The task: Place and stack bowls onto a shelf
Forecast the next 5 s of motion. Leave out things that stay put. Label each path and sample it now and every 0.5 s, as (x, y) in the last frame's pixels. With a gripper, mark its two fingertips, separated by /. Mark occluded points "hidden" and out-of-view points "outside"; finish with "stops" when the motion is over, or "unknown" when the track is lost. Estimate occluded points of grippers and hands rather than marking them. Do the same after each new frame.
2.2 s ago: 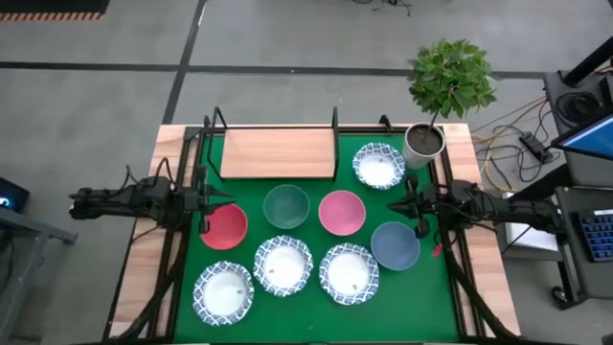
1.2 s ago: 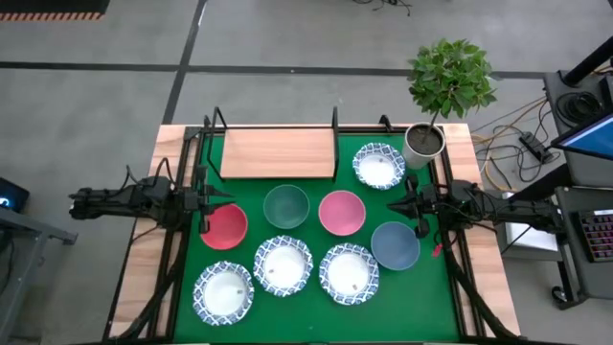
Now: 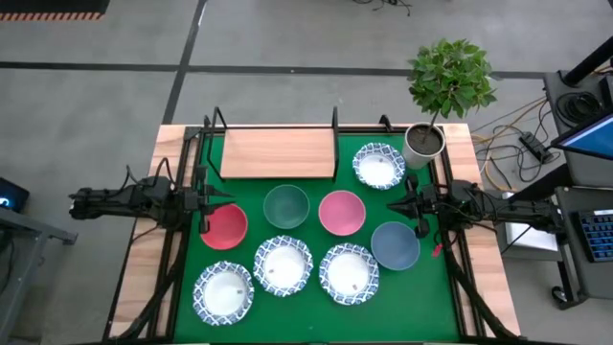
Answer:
robot's left gripper: (236, 198)/(236, 201) (236, 198)/(236, 201) (236, 198)/(236, 201) (236, 198)/(236, 201) (236, 198)/(236, 201) (235, 197)/(235, 200) (226, 188)/(226, 191) stops
robot's right gripper: (384, 209)/(384, 209) (384, 209)/(384, 209) (384, 209)/(384, 209) (384, 209)/(384, 209) (390, 197)/(390, 196) (383, 188)/(383, 187) (359, 180)/(359, 179) (325, 175)/(325, 175) (294, 184)/(294, 183) (287, 188)/(287, 188) (275, 181)/(276, 181)

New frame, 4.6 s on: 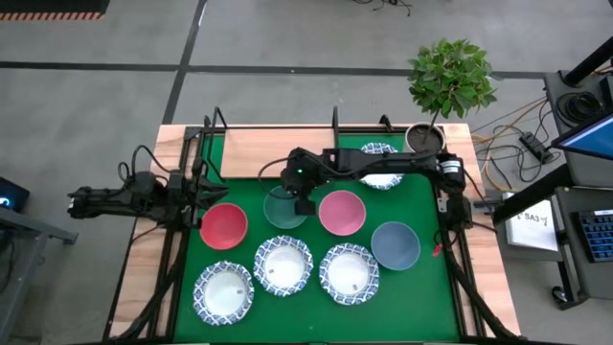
green bowl: (286, 206) (286, 206) (286, 206) (285, 205) (280, 198) (274, 191) (262, 151) (260, 148) (265, 147) (265, 145) (257, 146)
robot's right gripper: (285, 189)/(285, 189) (273, 183)/(273, 181) (281, 188)/(281, 178) (285, 192)/(285, 181) (285, 187)/(285, 187) (276, 166)/(276, 166) (274, 130)/(274, 130) (274, 134)/(274, 134) (279, 133)/(280, 132) (281, 132)/(287, 127) (285, 141)/(285, 141)

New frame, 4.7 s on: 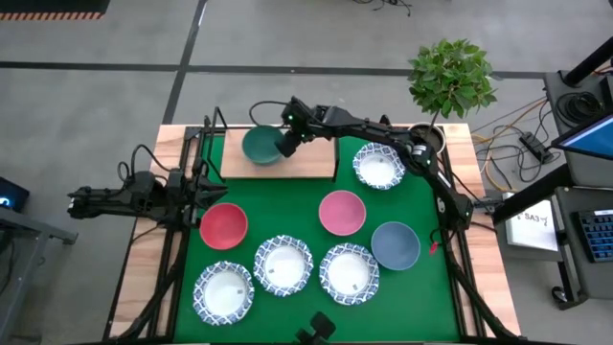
green bowl: (264, 145) (252, 147) (244, 149) stops
blue patterned white bowl: (283, 265) (283, 265) (283, 265) (283, 265) (283, 265) (283, 265) (283, 265) (283, 265) (283, 266) (284, 262) (293, 235)
robot's left gripper: (228, 188)/(227, 191) (228, 188)/(227, 191) (228, 188)/(227, 191) (242, 191)/(242, 193) (268, 201)/(267, 203) (273, 230)/(274, 232) (273, 260)/(274, 263) (280, 249)/(281, 253) (279, 232)/(281, 241) (279, 237)/(281, 244) (282, 240)/(282, 240)
robot's right gripper: (289, 136)/(293, 132) (274, 146)/(274, 146) (287, 156)/(287, 156) (294, 186)/(294, 186) (328, 197)/(328, 197) (342, 199)/(342, 199) (343, 200)/(343, 200) (349, 198)/(349, 198) (357, 197)/(357, 197) stops

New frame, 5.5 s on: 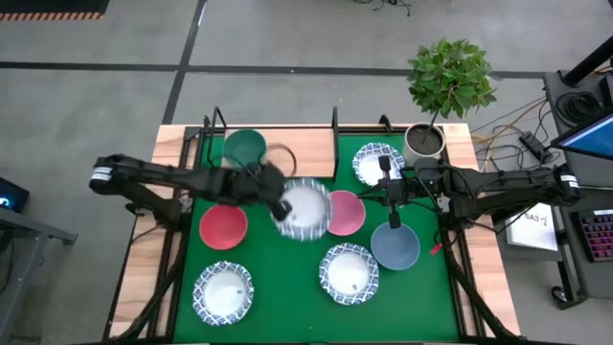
blue patterned white bowl: (302, 209) (297, 156) (299, 155) (300, 153) (301, 150) (292, 148) stops
robot's left gripper: (286, 186)/(286, 186) (280, 140)/(280, 140) (283, 139)/(283, 139) (283, 138)/(283, 139) (282, 134)/(283, 134) (280, 133)/(284, 135) (283, 137)/(287, 140) (295, 162)/(299, 167) (304, 198)/(307, 204) (293, 247)/(295, 252) (258, 280)/(261, 285)

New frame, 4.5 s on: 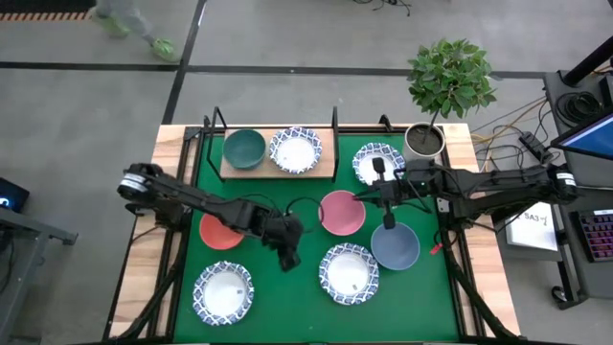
blue patterned white bowl: (223, 293) (223, 293) (223, 293) (223, 293) (223, 293) (223, 293) (227, 290) (249, 261) (280, 201) (289, 172) (291, 152)
robot's left gripper: (293, 247)/(295, 252) (258, 280)/(261, 285) (252, 300)/(256, 305) (242, 303)/(251, 310) (246, 302)/(254, 308) (246, 297)/(254, 303) (251, 297)/(252, 297) (259, 288)/(259, 288) (283, 224)/(283, 224) (296, 174)/(296, 174) (296, 155)/(296, 155)

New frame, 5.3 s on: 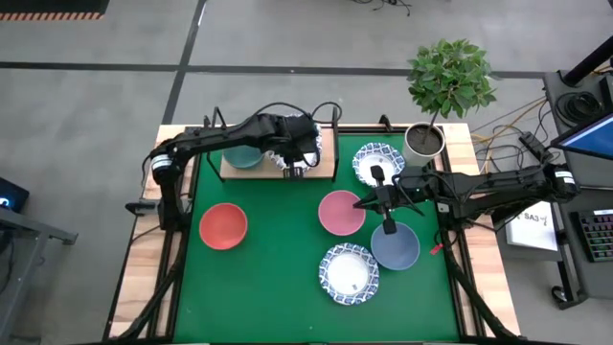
pink bowl: (342, 213) (342, 213) (342, 213) (342, 213) (342, 213) (342, 213) (340, 213) (322, 211) (302, 203) (276, 172) (249, 140)
robot's left gripper: (299, 153)/(299, 154) (298, 150)/(299, 157) (310, 162)/(310, 167) (303, 162)/(304, 164) (310, 180)/(311, 182) (328, 213)/(327, 219) (327, 226)/(325, 235) (323, 229)/(323, 230) (294, 229)/(294, 229) (258, 191)/(258, 191) (250, 157)/(250, 157)

